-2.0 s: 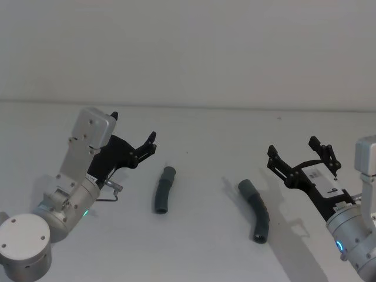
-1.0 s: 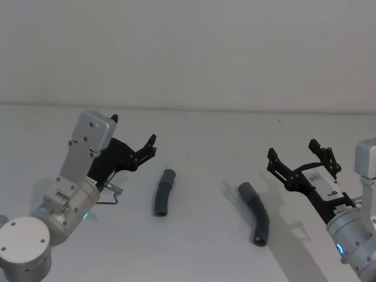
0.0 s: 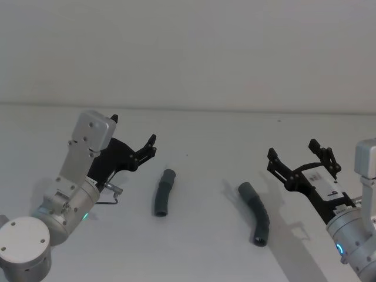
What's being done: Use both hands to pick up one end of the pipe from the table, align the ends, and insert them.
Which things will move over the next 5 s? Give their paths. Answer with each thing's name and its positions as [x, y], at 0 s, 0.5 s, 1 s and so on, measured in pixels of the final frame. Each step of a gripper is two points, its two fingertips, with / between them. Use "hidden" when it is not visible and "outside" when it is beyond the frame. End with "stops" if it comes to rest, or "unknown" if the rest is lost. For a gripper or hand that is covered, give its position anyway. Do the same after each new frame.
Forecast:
robot's left gripper: [116, 114]/[152, 135] [116, 114]/[152, 135] [124, 122]/[159, 144] [136, 136]/[168, 158] [140, 146]/[172, 167] [144, 155]/[175, 174] [148, 160]/[179, 178] [149, 164]/[180, 180] [150, 166]/[181, 182] [151, 168]/[179, 183] [157, 172]/[173, 180]

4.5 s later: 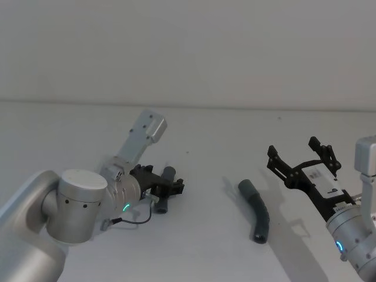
robot's left gripper: [151, 168]/[179, 183] [157, 172]/[173, 180] stops
robot's right gripper: [273, 153]/[312, 144] [273, 153]/[312, 144] [273, 153]/[312, 144] [273, 153]/[312, 144] [273, 154]/[311, 143] [268, 169]/[304, 155] [261, 184]/[295, 169] [252, 196]/[285, 181] [246, 207]/[278, 192] [241, 212]/[273, 197] [238, 216]/[269, 201]

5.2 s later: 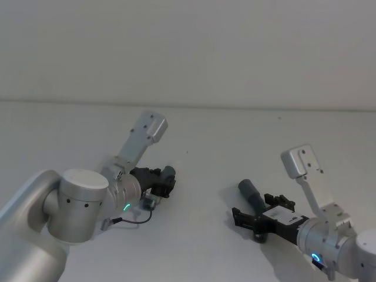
gray hose with white connector: [161, 186] [161, 186] [161, 186] [162, 184] [167, 166] [178, 158] [182, 158] [182, 163] [182, 170] [182, 176] [184, 179]
gray hose with wide socket: [257, 210] [253, 210] [251, 211] [253, 210] [264, 195] [272, 190] [275, 194] [276, 198] [277, 200] [278, 202] [274, 202]
robot's left gripper: [159, 173]/[170, 179] [159, 173]/[170, 179] [159, 173]/[170, 179] [160, 171]/[170, 177] [167, 151]/[178, 159] [182, 142]/[192, 151] [191, 142]/[198, 154] [188, 146]/[193, 160] [189, 156]/[191, 171] [191, 165]/[191, 180] [193, 168]/[193, 184]
robot's right gripper: [237, 216]/[268, 202] [242, 214]/[261, 205] [247, 212]/[257, 208] [248, 209]/[258, 205] [257, 192]/[267, 187] [265, 185]/[273, 178] [267, 193]/[273, 183] [270, 199]/[275, 188] [271, 202]/[275, 190] [270, 203]/[274, 190] [267, 204]/[271, 191]

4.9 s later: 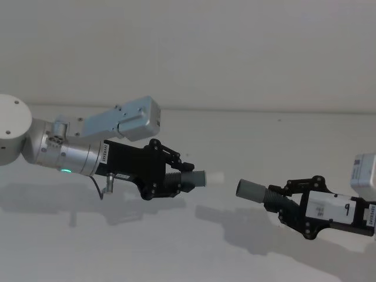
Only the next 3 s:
gray hose with white connector: [184, 179] [186, 180] [188, 179] [190, 179] [194, 180] [197, 183] [199, 187]
gray hose with wide socket: [275, 202] [273, 203] [271, 198] [270, 197] [269, 196] [269, 195] [267, 198]
robot's left gripper: [193, 168]/[192, 184] [195, 169]/[194, 185] [197, 170]/[196, 186] [199, 171]/[198, 186] [202, 172]/[201, 188] [206, 174]/[204, 190] [209, 177]/[207, 192]
robot's right gripper: [268, 204]/[271, 191] [265, 204]/[269, 191] [264, 203]/[268, 190] [263, 202]/[267, 189] [262, 201]/[266, 188] stops

